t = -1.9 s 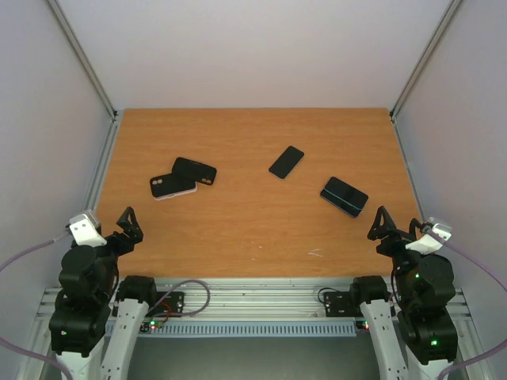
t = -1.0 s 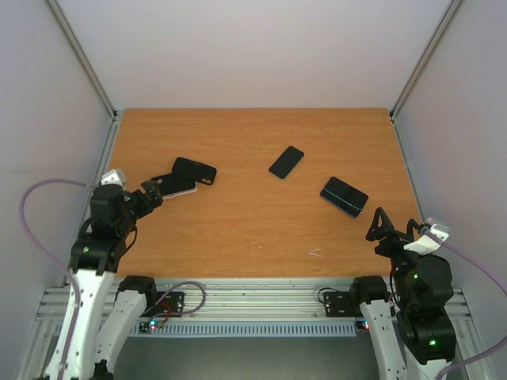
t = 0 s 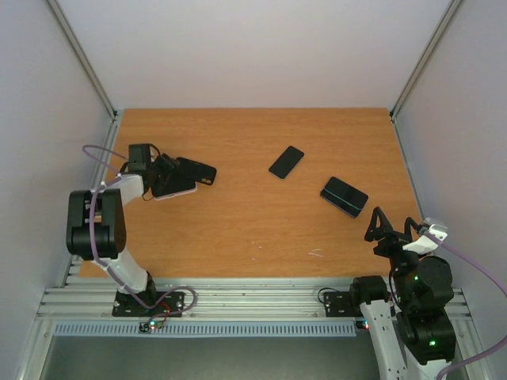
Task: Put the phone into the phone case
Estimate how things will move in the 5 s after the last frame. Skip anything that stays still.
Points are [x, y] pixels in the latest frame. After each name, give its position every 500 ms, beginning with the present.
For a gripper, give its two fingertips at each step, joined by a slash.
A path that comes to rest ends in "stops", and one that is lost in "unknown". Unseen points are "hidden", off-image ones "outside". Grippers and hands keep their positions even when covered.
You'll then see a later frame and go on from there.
black phone case: [194, 171] [197, 172] [212, 188] [226, 204] [239, 220] [248, 236] [251, 246] [252, 248] [253, 228] [254, 209] [255, 194]
robot's left gripper: [168, 174]/[177, 161] [176, 169]/[178, 165] [174, 157]/[175, 156] [202, 168]/[203, 167] [231, 200]/[233, 200] [245, 214]/[246, 216] [251, 224]/[252, 226] [253, 225]/[253, 228] [237, 203]/[244, 216] [222, 199]/[231, 204] [228, 195]/[233, 197]
robot's right gripper: [371, 211]/[411, 213] [371, 211]/[410, 212] [367, 212]/[405, 211] [340, 210]/[372, 198] [309, 211]/[328, 189] [275, 223]/[281, 200] [262, 234]/[263, 218] [258, 232]/[258, 230] [261, 216]/[262, 213] [271, 200]/[272, 198] [274, 193]/[275, 192]

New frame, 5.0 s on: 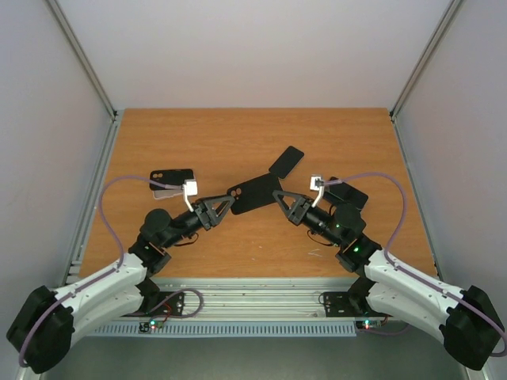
black phone case: [255, 194] [255, 191] [252, 190] [250, 193] [250, 197] [251, 215] [251, 234] [250, 241] [250, 230] [256, 220] [260, 218]
robot's left gripper: [228, 195]/[233, 197] [214, 195]/[219, 197] [233, 201]/[236, 202] [231, 199]/[232, 200] [231, 199]/[232, 200] [230, 210]/[231, 212] [234, 225]/[235, 227] [235, 228]/[236, 230] [215, 208]/[224, 222] [176, 180]/[205, 197] [164, 178]/[195, 190]
robot's right gripper: [274, 193]/[275, 192] [280, 190]/[282, 188] [273, 191]/[274, 189] [273, 193]/[274, 192] [276, 202]/[286, 190] [273, 222]/[282, 199] [261, 237]/[262, 221] [254, 233]/[254, 232] [252, 225]/[253, 224] [263, 208]/[264, 208] [264, 211]/[268, 209]

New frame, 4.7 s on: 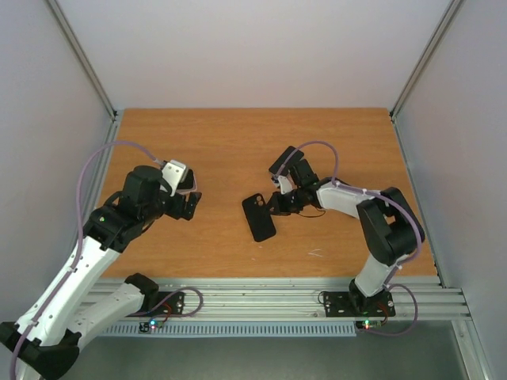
black smartphone: [286, 162] [286, 162] [286, 162] [286, 162] [286, 162] [288, 162] [292, 162] [296, 163] [296, 173] [293, 199] [273, 207]
robot's left gripper: [169, 179]/[199, 193] [161, 178]/[193, 189] [150, 177]/[183, 185] [144, 177]/[178, 182] [145, 177]/[178, 182] [148, 178]/[180, 183] [150, 179]/[182, 184] [155, 181]/[186, 184] [183, 194]/[207, 191] [210, 208]/[230, 201] [230, 206]/[245, 200]
robot's right gripper: [264, 210]/[264, 210] [265, 210]/[273, 206] [281, 193]/[304, 181] [272, 162]/[296, 151] [270, 166]/[292, 155] [277, 171]/[300, 162] [282, 169]/[306, 163] [285, 166]/[306, 161] [285, 175]/[303, 171] [282, 202]/[300, 196] [263, 215]/[279, 202]

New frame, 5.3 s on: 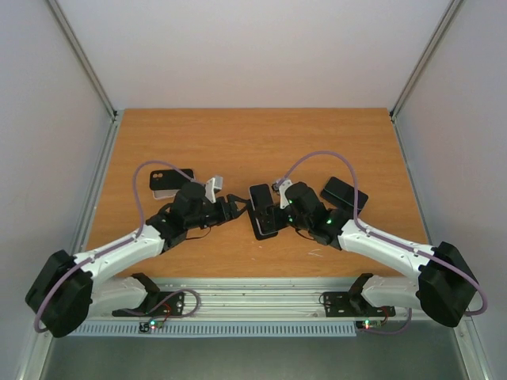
black smartphone: [264, 209] [257, 211] [252, 212] [248, 213] [247, 213] [251, 211] [254, 209] [264, 208] [269, 210] [268, 211] [264, 213]
robot's left gripper: [239, 206]/[250, 202] [247, 206]/[251, 204] [248, 207]/[249, 207] [238, 207]/[238, 207] [240, 207]/[240, 207] [244, 205]/[244, 206] [243, 203]/[244, 206] [228, 199]/[240, 201] [222, 210]/[242, 208] [232, 213]/[251, 208] [240, 215]/[257, 209]
robot's right gripper: [256, 216]/[271, 202] [248, 219]/[262, 203] [246, 222]/[260, 205] [253, 216]/[265, 195] [253, 220]/[256, 208] [254, 217]/[254, 214] [252, 216]/[252, 214] [265, 209]/[265, 208] [273, 215]/[274, 214] [267, 210]/[268, 210] [263, 214]/[263, 213]

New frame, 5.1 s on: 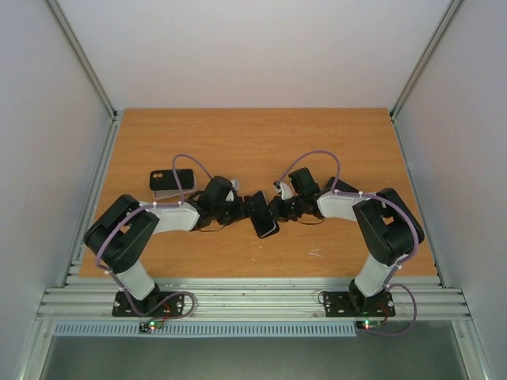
black phone case: [261, 216] [258, 217] [245, 225] stops
black smartphone: [264, 214] [259, 215] [246, 222] stops
robot's left gripper: [243, 212]/[260, 207] [246, 211]/[262, 205] [234, 223]/[250, 217] [230, 226]/[247, 220] [220, 225]/[239, 219] [220, 230]/[237, 226] [231, 234]/[241, 231] [237, 235]/[244, 232] [232, 237]/[243, 233] [230, 241]/[243, 238] [228, 240]/[243, 237]
robot's right gripper: [261, 216]/[262, 215] [255, 217]/[256, 217] [242, 225]/[243, 225] [242, 225]/[243, 225] [245, 229]/[251, 227] [254, 230]/[262, 226] [257, 234]/[260, 233] [255, 234]/[256, 233] [253, 233]/[257, 231] [259, 234]/[265, 230] [258, 233]/[266, 228]

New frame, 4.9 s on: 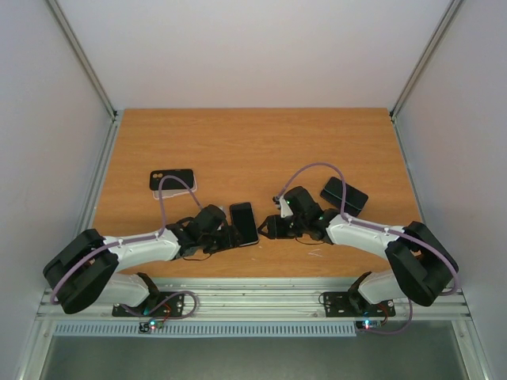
robot's left gripper: [229, 240]/[243, 237] [229, 240]/[242, 239] [236, 239]/[241, 239] [236, 240]/[242, 239] [233, 240]/[242, 238] [227, 236]/[236, 234] [231, 235]/[239, 233] [235, 235]/[244, 233] [233, 231]/[244, 229] stops
robot's right gripper: [258, 233]/[267, 228] [256, 235]/[262, 231] [256, 237]/[257, 236] [255, 237]/[257, 236] [255, 238]/[258, 236] [253, 227]/[257, 223] [256, 233]/[260, 229] [256, 236]/[259, 234] [255, 231]/[258, 228] [258, 237]/[262, 235] [257, 243]/[260, 240]

